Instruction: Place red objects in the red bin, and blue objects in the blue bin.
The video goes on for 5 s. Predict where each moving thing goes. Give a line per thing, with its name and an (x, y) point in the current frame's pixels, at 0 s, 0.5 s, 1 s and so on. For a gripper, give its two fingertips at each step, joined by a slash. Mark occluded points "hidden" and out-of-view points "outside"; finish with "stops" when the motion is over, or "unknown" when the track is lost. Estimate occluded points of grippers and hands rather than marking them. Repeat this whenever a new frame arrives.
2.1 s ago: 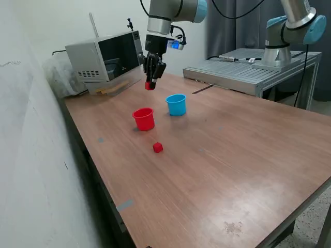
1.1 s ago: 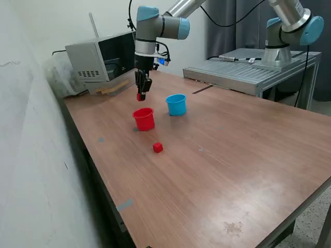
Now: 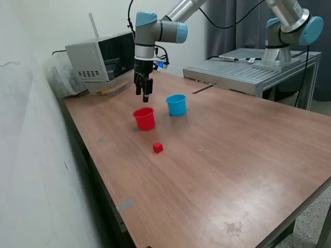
gripper: (138, 94)/(145, 101) (142, 89)/(151, 96) (158, 82)/(173, 87) (166, 89)/(186, 94) (164, 113)/(183, 120) (160, 130)/(176, 139) (154, 135)/(169, 145) (149, 135)/(163, 145) (149, 137)/(163, 147) (156, 146)/(156, 146) (157, 146)/(157, 146)

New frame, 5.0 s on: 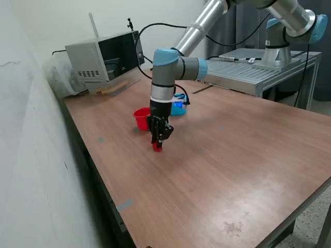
small red cube: (157, 147) (151, 129) (135, 100) (134, 93) (139, 95) (144, 98) hidden hidden hidden hidden hidden
gripper: (157, 146)/(157, 146) (150, 127)/(150, 127) (132, 95)/(132, 95) (132, 91)/(132, 91) (141, 96)/(141, 96) (145, 98)/(145, 98) (145, 98)/(145, 98) (140, 91)/(150, 98) (152, 68)/(164, 73) (187, 19)/(204, 20) (213, 4)/(231, 4)

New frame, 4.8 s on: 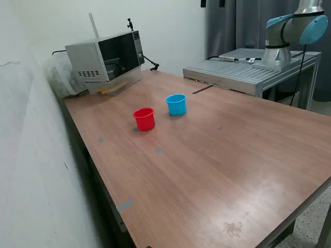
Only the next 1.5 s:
gripper: (204, 7)/(222, 7) (220, 4)/(239, 3) (223, 5)/(243, 5) (223, 6)/(243, 5)

